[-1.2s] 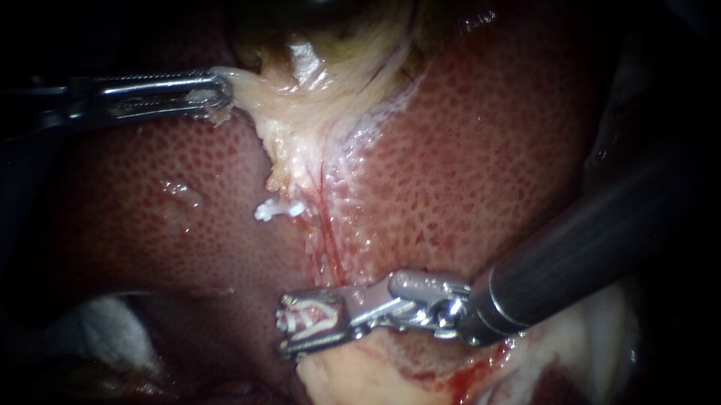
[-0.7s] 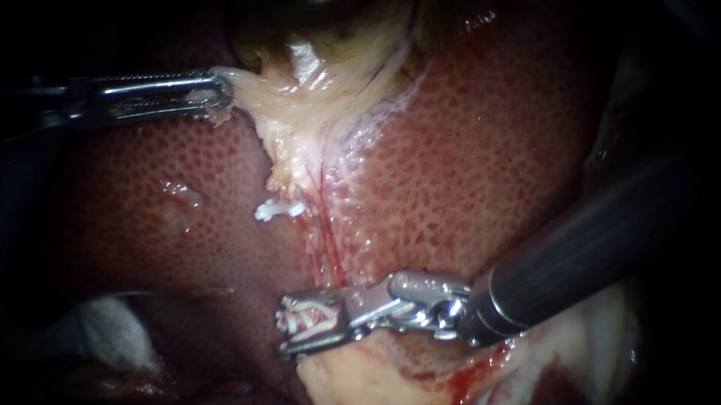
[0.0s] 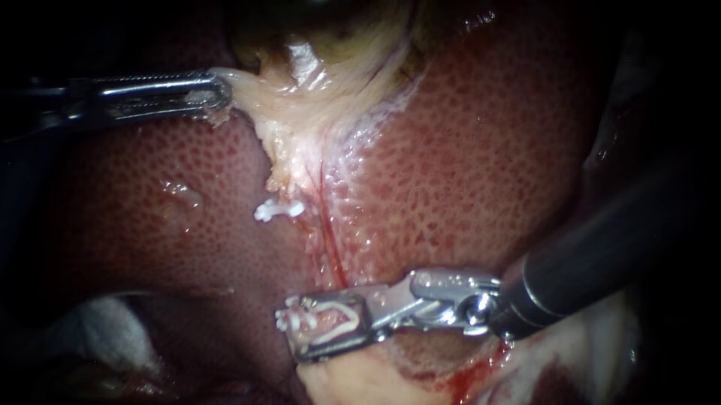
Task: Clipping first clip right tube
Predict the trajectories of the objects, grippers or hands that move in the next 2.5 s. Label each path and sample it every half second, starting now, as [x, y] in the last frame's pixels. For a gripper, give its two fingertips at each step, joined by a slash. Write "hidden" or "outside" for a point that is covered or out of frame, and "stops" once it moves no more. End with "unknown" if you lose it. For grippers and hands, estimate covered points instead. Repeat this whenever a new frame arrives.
white surgical clip: [332, 323] [362, 294] [369, 276] [353, 284] [340, 295] [332, 299]
right gripper: [303, 300]/[297, 357] [331, 274]/[327, 330] [339, 255]/[333, 310] [324, 262]/[318, 316] [309, 274]/[303, 326] [303, 282]/[296, 327]

